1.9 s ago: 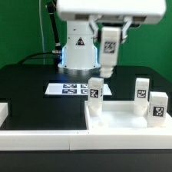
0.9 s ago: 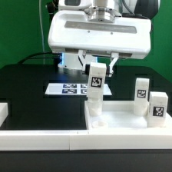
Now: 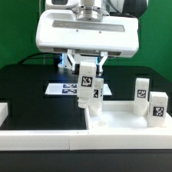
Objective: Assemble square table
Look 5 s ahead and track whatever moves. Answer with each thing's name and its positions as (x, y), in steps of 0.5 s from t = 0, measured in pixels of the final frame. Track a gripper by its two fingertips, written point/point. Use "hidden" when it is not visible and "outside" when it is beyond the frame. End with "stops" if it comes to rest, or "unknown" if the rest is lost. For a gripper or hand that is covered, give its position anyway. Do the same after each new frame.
white table leg: (87, 84) (98, 97) (102, 102) (104, 105) (104, 106) (104, 107) (104, 107) (104, 107) (104, 107) (104, 106) (102, 105)
gripper: (79, 73)/(94, 74) (93, 87)/(107, 88) (94, 91)/(109, 91) (97, 96)/(111, 97) (94, 97)/(112, 98) (87, 97)/(119, 98) (86, 98)/(119, 99) (92, 97)/(125, 95) (89, 100)/(122, 97) (94, 101)/(123, 100) (96, 100)/(112, 101)

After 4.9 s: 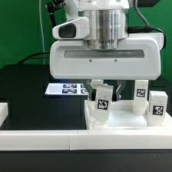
white table leg: (103, 105) (98, 105) (102, 104) (105, 104) (107, 105) (107, 105) (107, 105) (103, 105) (100, 105) (101, 106) (102, 106)
gripper: (97, 101)/(112, 101) (91, 104)/(104, 105) (96, 102)/(102, 105) (106, 105)/(110, 108) (101, 102)/(124, 107) (93, 103)/(126, 104) (94, 103)/(121, 103) (96, 103)/(110, 104) (96, 105)/(104, 108) (99, 105)/(101, 109) (96, 101)/(118, 106)

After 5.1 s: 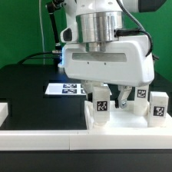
gripper: (94, 102)/(119, 107) (87, 102)/(120, 102) (85, 103)/(118, 102) (94, 103)/(109, 103) (100, 102)/(105, 105) (101, 101)/(106, 108) (88, 100)/(111, 105) (86, 100)/(120, 101) (94, 100)/(109, 101) (94, 100)/(104, 103) (102, 100)/(101, 104)

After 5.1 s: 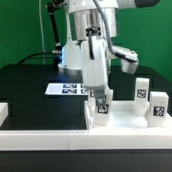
gripper: (102, 100)/(101, 104) (100, 99)/(117, 106) (91, 100)/(120, 105) (94, 101)/(118, 105) (99, 101)/(108, 105) (109, 103)/(108, 107) (104, 101)/(109, 109) (95, 102)/(116, 108) (89, 103)/(118, 106) (99, 103)/(108, 107) (104, 104)/(103, 108)

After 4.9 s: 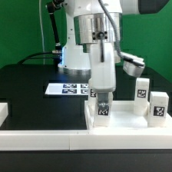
gripper: (103, 104)/(104, 108) (105, 105)/(101, 108) (95, 103)/(109, 110) (88, 104)/(116, 109) (94, 106)/(105, 108) (95, 105)/(98, 109) (103, 104)/(97, 109) (102, 102)/(101, 112) (98, 103)/(109, 112) (90, 102)/(118, 109) (98, 104)/(109, 107)

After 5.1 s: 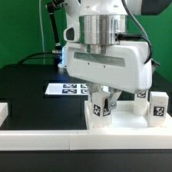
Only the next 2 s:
gripper: (98, 104)/(108, 107) (102, 104)/(103, 109) (105, 104)/(100, 109) (107, 101)/(98, 111) (110, 74)/(103, 80)

